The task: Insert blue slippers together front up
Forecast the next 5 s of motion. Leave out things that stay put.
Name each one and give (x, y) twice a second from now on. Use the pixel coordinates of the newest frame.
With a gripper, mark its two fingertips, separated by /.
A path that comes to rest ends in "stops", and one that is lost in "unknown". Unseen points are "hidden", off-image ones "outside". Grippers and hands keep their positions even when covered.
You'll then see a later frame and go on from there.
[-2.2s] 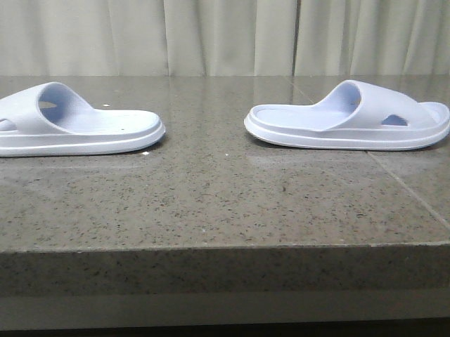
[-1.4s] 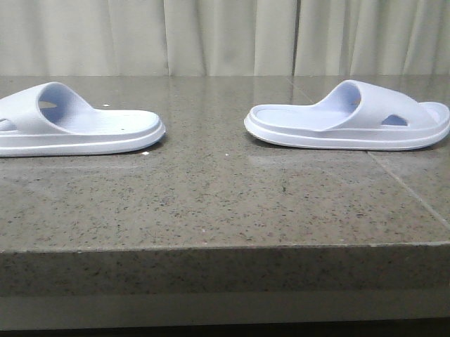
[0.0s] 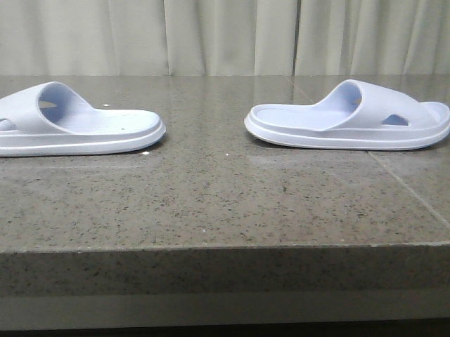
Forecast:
pale blue slipper: (69, 125) (69, 125) (69, 125) (69, 125) (69, 125) (69, 125) (69, 125) (71, 125) (81, 124) (93, 108) (115, 87)

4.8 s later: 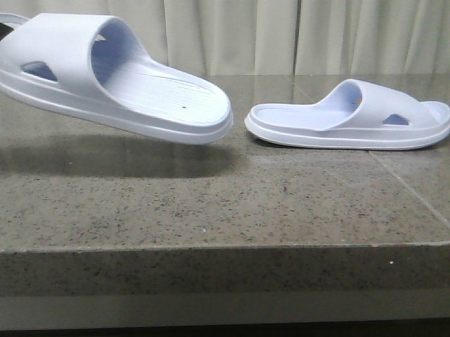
pale blue slipper: (109, 83) (125, 93) (129, 91) (129, 91) (129, 91) (128, 92) (161, 103) (178, 117) (194, 131) (193, 135) (191, 138)
pale blue slipper: (349, 121) (349, 121) (349, 121) (349, 121) (349, 121) (344, 119) (390, 30) (366, 57) (341, 84) (300, 100) (259, 115)
left gripper: (13, 30)/(1, 44) (30, 31)/(14, 46) (33, 26)/(17, 42) (33, 26)/(17, 42) (33, 26)/(17, 42) (33, 27)/(17, 43) (75, 45)/(52, 61) (92, 78)/(72, 93) (109, 110)/(91, 124) (107, 118)/(89, 132) (104, 126)/(88, 140)
right gripper: outside outside outside outside (420, 103)/(444, 136) (418, 102)/(439, 119) outside outside (433, 36)/(448, 63) (384, 69)/(401, 92) (334, 102)/(353, 120)

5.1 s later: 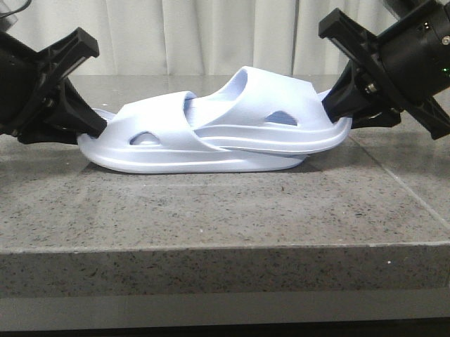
pale blue slipper: (191, 139) (202, 139) (210, 140) stops
pale blue slipper: (252, 118) (267, 110) (279, 108) stops
left gripper: (104, 127)/(87, 141) (113, 127)/(96, 140) (122, 128)/(103, 142) outside outside outside outside outside outside outside outside
right gripper: (326, 107)/(345, 126) (337, 86)/(352, 124) outside outside outside outside outside outside outside outside outside

